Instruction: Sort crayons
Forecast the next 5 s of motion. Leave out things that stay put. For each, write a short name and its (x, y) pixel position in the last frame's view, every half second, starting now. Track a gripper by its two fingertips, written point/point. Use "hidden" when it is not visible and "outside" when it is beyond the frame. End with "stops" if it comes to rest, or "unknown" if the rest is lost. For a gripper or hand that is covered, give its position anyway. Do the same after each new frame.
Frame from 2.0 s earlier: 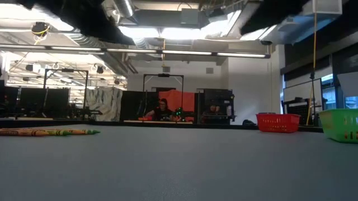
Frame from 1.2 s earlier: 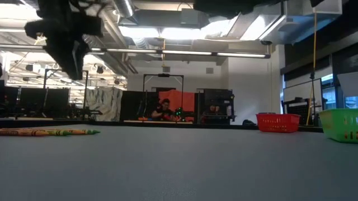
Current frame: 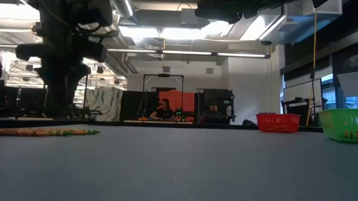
red crayon: (47, 130) (47, 130) (47, 130) (58, 110) (103, 69) (144, 32) (159, 24) (165, 24) (168, 25) (223, 29) hidden
robot's left gripper: (70, 106)/(63, 106) (53, 127)/(46, 129) (47, 134)/(43, 134) (59, 118)/(59, 118) (111, 64)/(111, 64) (149, 26)/(148, 26) (168, 21)/(168, 21) (168, 15)/(168, 15) (168, 13)/(166, 12) (147, 22)/(142, 21) (148, 23)/(144, 22)
robot's right gripper: (198, 8)/(196, 15) (198, 8)/(196, 15) (198, 8)/(196, 15) (198, 10)/(196, 16) (199, 11)/(197, 22) (197, 6)/(194, 18) outside/(179, 8) outside/(160, 3) (157, 1)/(157, 3) (196, 6)/(196, 7) (309, 19)/(305, 22)

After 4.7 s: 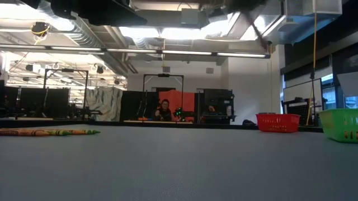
robot's left gripper: (147, 23)/(143, 22) (149, 23)/(145, 23) (152, 16)/(148, 15) (152, 18)/(148, 18) (150, 31)/(147, 30) (110, 69)/(106, 68) (72, 93)/(67, 93) (84, 112)/(80, 112) (82, 128)/(76, 129) (82, 136)/(76, 137) (80, 136)/(79, 136)
robot's right gripper: (232, 10)/(230, 11) outside outside outside (273, 48)/(269, 50) (212, 69)/(209, 68) (182, 51)/(180, 53) (183, 59)/(182, 61) stops

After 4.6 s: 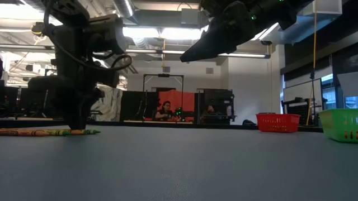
light green crayon: (78, 132) (79, 131) (103, 91) (136, 54) (153, 32) (156, 26) (159, 31) (225, 39) (268, 48) (277, 61) (273, 92)
robot's left gripper: (81, 136)/(77, 137) (81, 133)/(81, 133) (104, 90)/(104, 90) (140, 53)/(140, 53) (158, 25)/(158, 25) (161, 19)/(161, 19) (160, 20)/(157, 18) (143, 24)/(140, 22) stops
robot's right gripper: (183, 58)/(182, 60) (182, 56)/(181, 59) (181, 54)/(181, 60) (172, 36)/(174, 44) (157, 8)/(158, 20) (156, 7)/(156, 11) (158, 15)/(158, 16) (204, 29)/(204, 30) (264, 42)/(264, 43) (268, 54)/(268, 54) (265, 88)/(265, 88)

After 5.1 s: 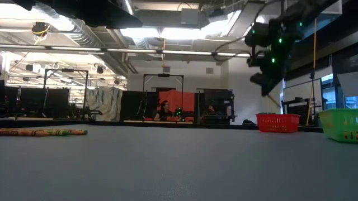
green crayon: (64, 132) (64, 132) (64, 132) (64, 132) (64, 132) (64, 132) (64, 132) (66, 132) (72, 126) (86, 108) (127, 62)
robot's left gripper: (143, 25)/(139, 24) (143, 26)/(139, 25) (142, 26)/(139, 24) (137, 44)/(134, 44) (101, 86)/(98, 87) (74, 111)/(68, 111) (69, 128)/(62, 129) (70, 134)/(63, 135) (69, 136)/(67, 137) (91, 110)/(91, 110) (133, 61)/(132, 61)
robot's right gripper: (264, 95)/(264, 94) (269, 112)/(270, 111) (247, 89)/(252, 88) (209, 64)/(212, 66) (201, 50)/(204, 54) (193, 46)/(193, 52) stops

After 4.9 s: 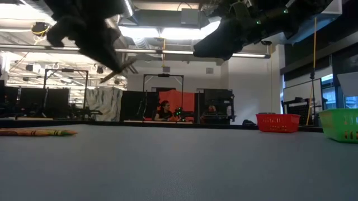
green crayon: (118, 70) (150, 38) (152, 31) (151, 27) (152, 28) (153, 30) (174, 35) (213, 39) (247, 57) (270, 83) (281, 101)
robot's left gripper: (121, 72)/(121, 72) (155, 35)/(154, 35) (154, 26)/(154, 26) (155, 24)/(155, 24) (156, 24)/(156, 24) (156, 23)/(155, 21) (145, 33)/(143, 31) (135, 35)/(133, 34) stops
robot's right gripper: (194, 49)/(194, 55) (193, 44)/(192, 51) (179, 24)/(177, 33) (159, 5)/(156, 15) (152, 7)/(153, 14) (153, 10)/(153, 12) (160, 27)/(160, 27) (207, 36)/(207, 36) (241, 47)/(242, 47) (261, 80)/(261, 79) (273, 98)/(273, 97)

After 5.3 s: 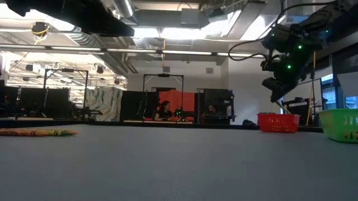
orange crayon: (53, 132) (53, 132) (53, 132) (53, 132) (53, 132) (52, 132) (52, 132) (55, 132) (63, 131) (96, 95) (145, 29)
robot's left gripper: (135, 34)/(134, 33) (135, 34)/(134, 33) (134, 37)/(133, 35) (103, 76)/(96, 74) (72, 119)/(61, 121) (71, 129)/(61, 130) (70, 127)/(59, 128) (64, 133)/(53, 135) (68, 133)/(66, 133) (102, 96)/(101, 96) (149, 24)/(148, 24)
robot's right gripper: (272, 100)/(273, 100) (268, 100)/(274, 97) (226, 63)/(230, 66) (207, 22)/(205, 30) (201, 2)/(198, 10) (202, 3)/(198, 11) (202, 5)/(198, 12) (202, 6)/(198, 13) (202, 6)/(198, 13) (201, 6)/(198, 16) outside/(195, 10)

